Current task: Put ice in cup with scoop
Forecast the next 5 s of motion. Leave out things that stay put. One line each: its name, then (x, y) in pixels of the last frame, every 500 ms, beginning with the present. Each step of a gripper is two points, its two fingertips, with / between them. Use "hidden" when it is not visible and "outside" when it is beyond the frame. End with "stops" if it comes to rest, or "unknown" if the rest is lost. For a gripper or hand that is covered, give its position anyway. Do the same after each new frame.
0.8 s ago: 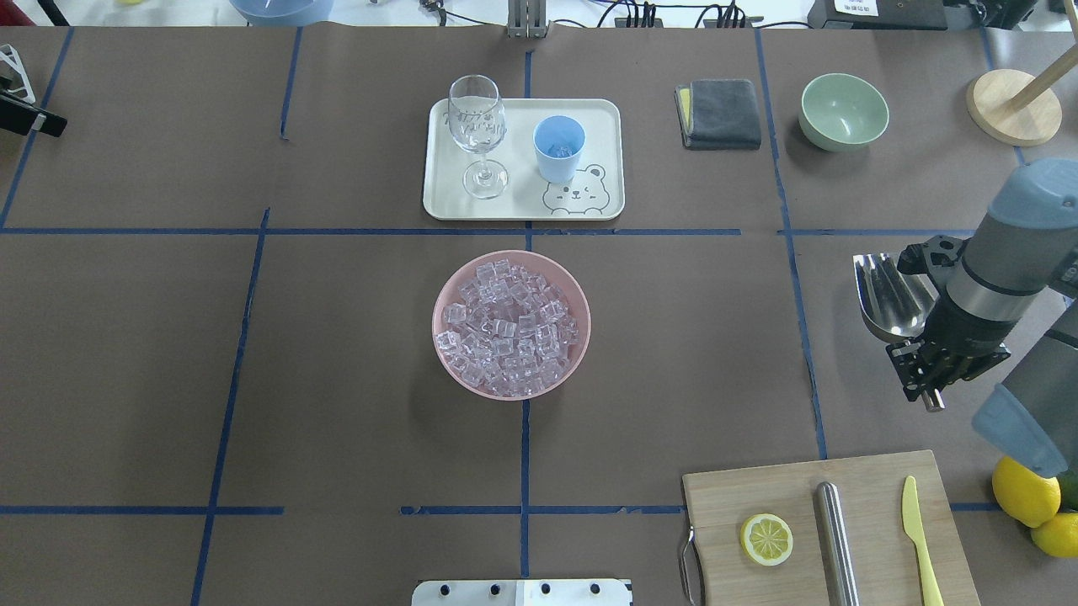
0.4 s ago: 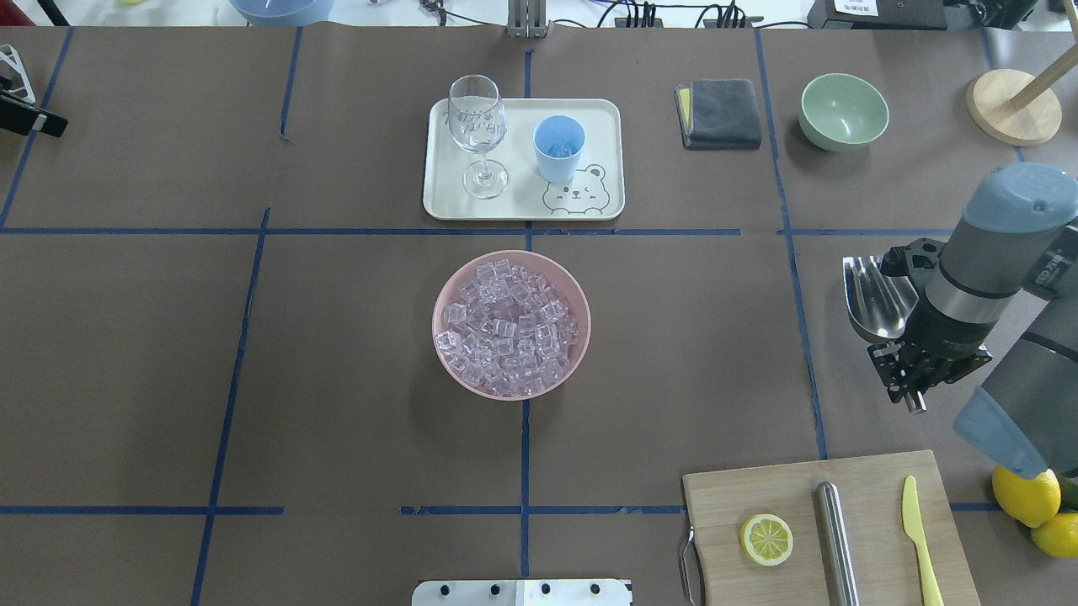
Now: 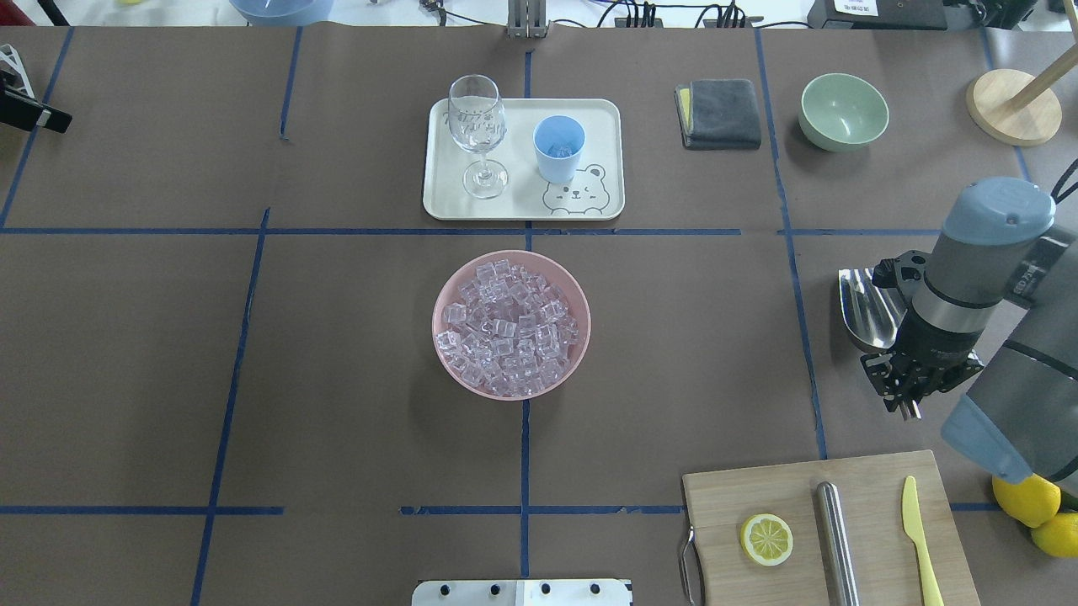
robot's left gripper: (19, 87)/(67, 125) (19, 87)/(68, 125) (15, 93)/(64, 129) outside/(43, 137) outside outside outside outside outside stops
robot's right gripper: (886, 410)/(901, 409) (872, 409)/(918, 407) (883, 345)/(954, 345) (999, 250)/(1068, 241) outside outside outside outside outside outside outside

